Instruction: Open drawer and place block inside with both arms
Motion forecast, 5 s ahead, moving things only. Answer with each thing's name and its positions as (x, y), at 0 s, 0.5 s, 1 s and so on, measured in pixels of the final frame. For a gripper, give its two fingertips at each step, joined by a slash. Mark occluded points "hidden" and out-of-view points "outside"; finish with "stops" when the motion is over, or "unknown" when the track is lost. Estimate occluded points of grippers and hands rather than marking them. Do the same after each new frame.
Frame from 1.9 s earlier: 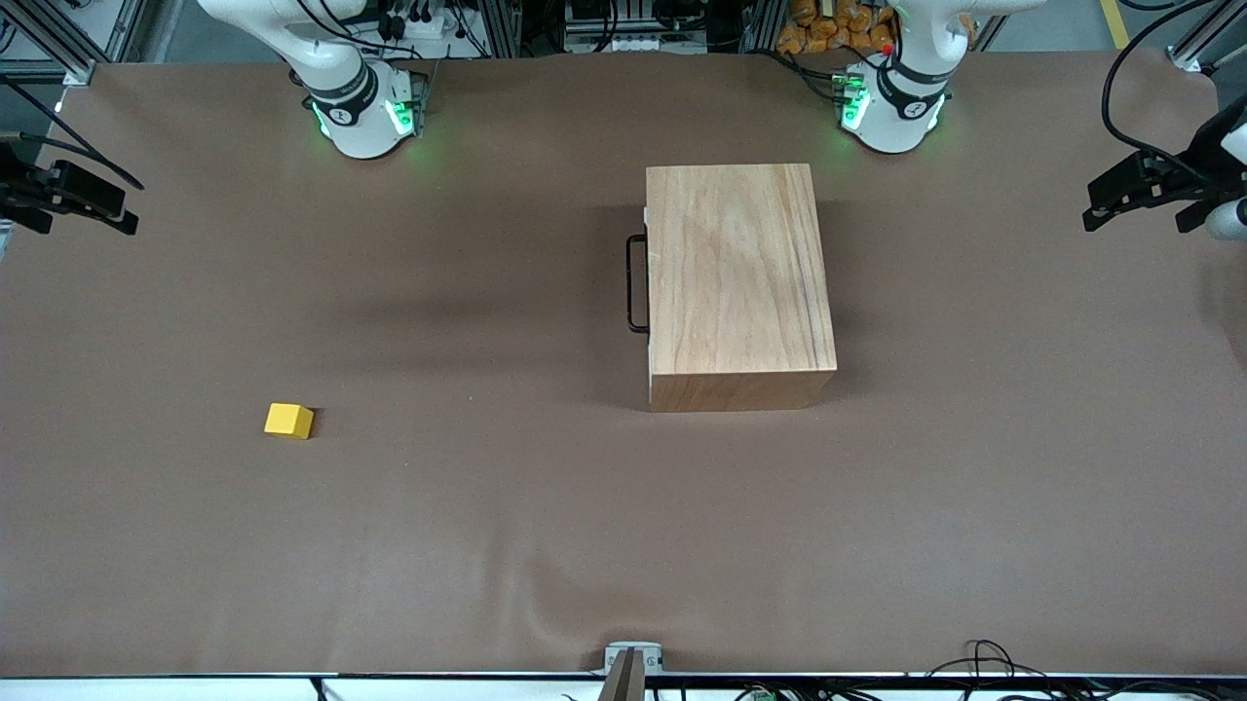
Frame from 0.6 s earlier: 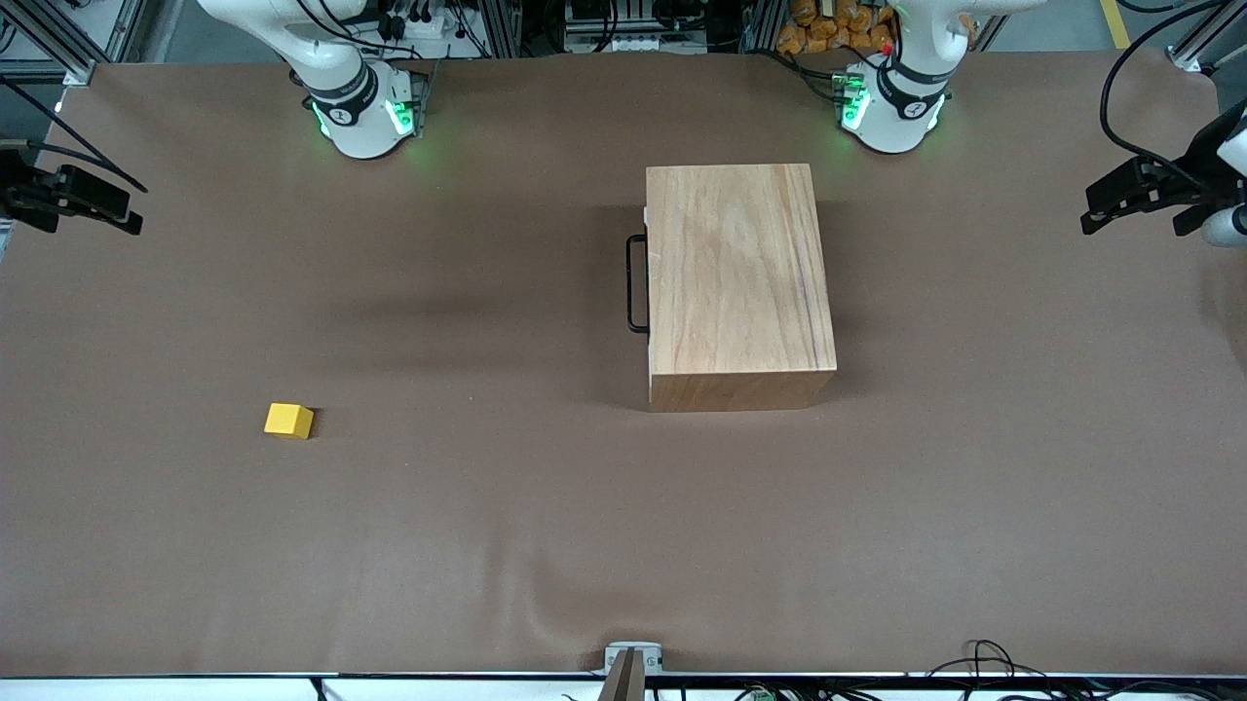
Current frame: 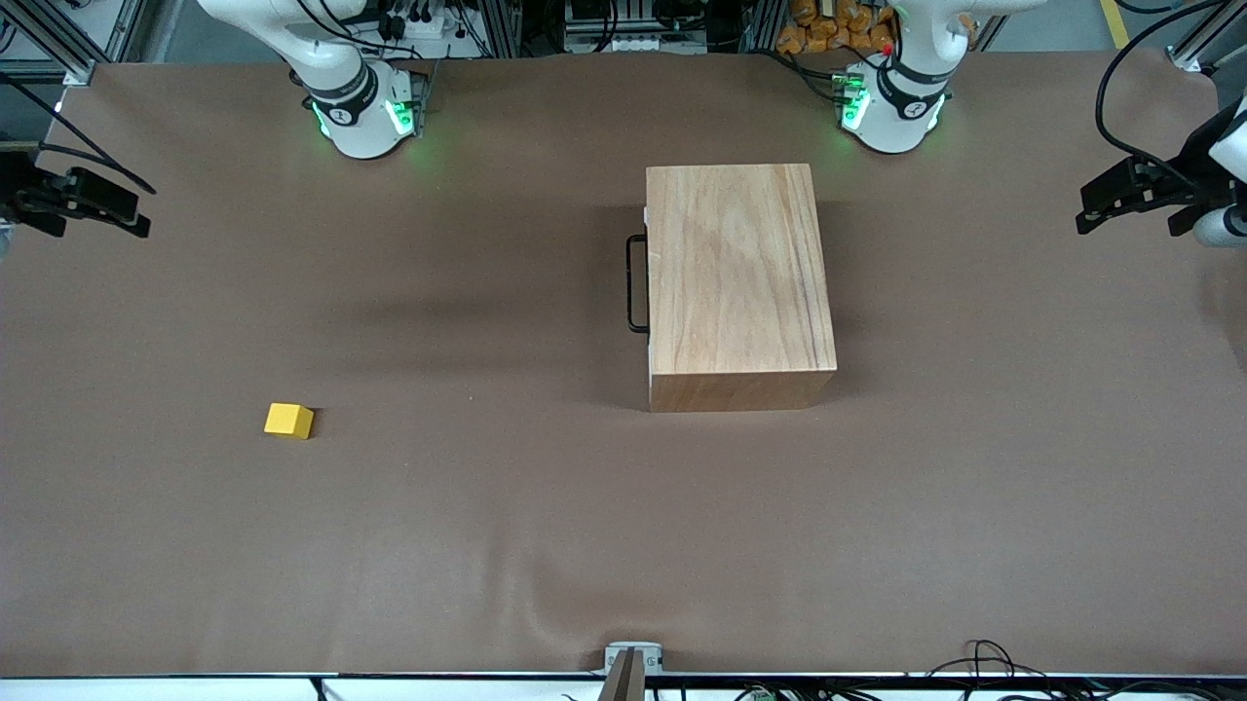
yellow block: (288, 421) (288, 421) (288, 421) (288, 421) (288, 421) (288, 421) (288, 421) (288, 422) (287, 424) (280, 429) (257, 441)
robot's left gripper: (1083, 227)/(1168, 227) (1081, 227)/(1166, 227) (987, 236)/(1067, 244) (847, 248)/(923, 251) (727, 262)/(798, 258) (625, 269)/(689, 258) (570, 275)/(628, 260) (559, 280)/(614, 266) (576, 280)/(628, 267) stops
robot's right gripper: (68, 230)/(146, 230) (111, 244)/(188, 239) (128, 259)/(204, 253) (130, 293)/(203, 290) (166, 369)/(231, 370) (214, 417)/(269, 420) (260, 427)/(311, 429) (257, 423)/(308, 425) (272, 425)/(302, 425) (260, 430)/(292, 429) (234, 447)/(269, 439)

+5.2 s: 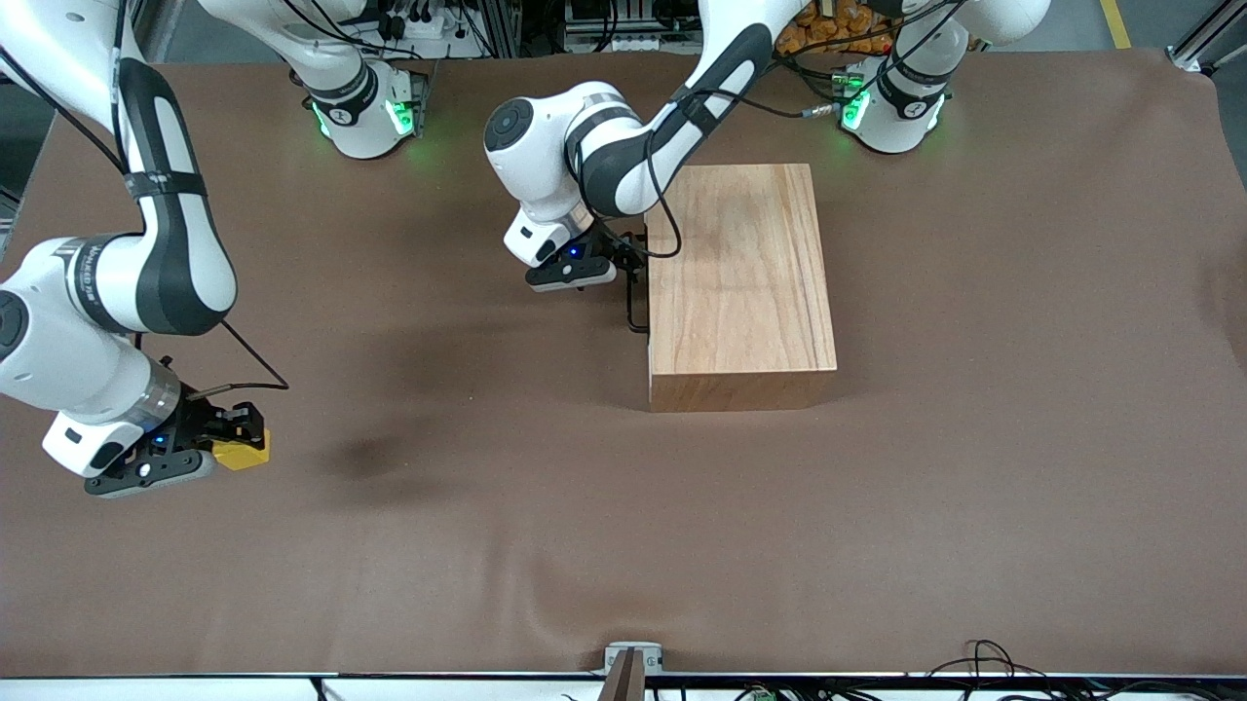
yellow block: (244, 448) (229, 453) (219, 457) (212, 460) (214, 461) (222, 456) (239, 444) (275, 423) (334, 409) (436, 369) (539, 330)
wooden drawer with black handle: (719, 284) (704, 284) (682, 284) (656, 284) (643, 284) stops
robot's left gripper: (581, 285)/(632, 277) (559, 289)/(611, 284) (533, 292)/(587, 291) (509, 290)/(564, 293) (489, 282)/(545, 289) (481, 280)/(536, 289) (451, 249)/(510, 258) (510, 240)/(577, 240) (606, 298)/(675, 299) (749, 336)/(822, 338) (885, 322)/(960, 327)
robot's right gripper: (223, 452)/(259, 443) (206, 458)/(244, 447) (198, 463)/(237, 451) (191, 467)/(231, 455) (193, 469)/(232, 456) (193, 469)/(232, 456) (221, 447)/(257, 435) (255, 430)/(291, 420) (316, 418)/(352, 413) (481, 357)/(518, 353) (569, 295)/(604, 294)

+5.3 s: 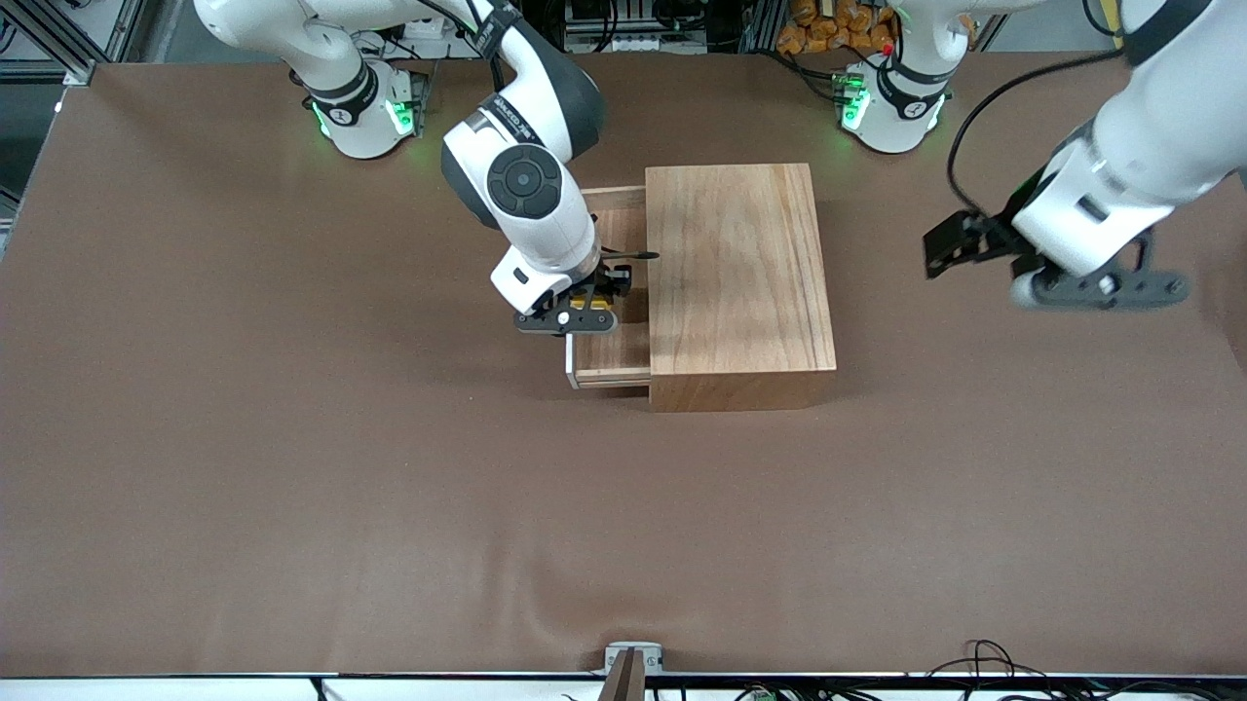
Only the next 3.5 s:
robot's left gripper: (928, 273)/(1008, 275) (1092, 227)/(1179, 227) (1124, 227)/(1215, 224) (1100, 229)/(1189, 223) (1115, 234)/(1206, 232) stops
robot's right gripper: (574, 296)/(608, 295) (585, 289)/(618, 288) (574, 289)/(631, 287) (517, 297)/(578, 298) (334, 325)/(402, 321) (156, 282)/(226, 278) (109, 247)/(181, 244) (86, 231)/(160, 228)

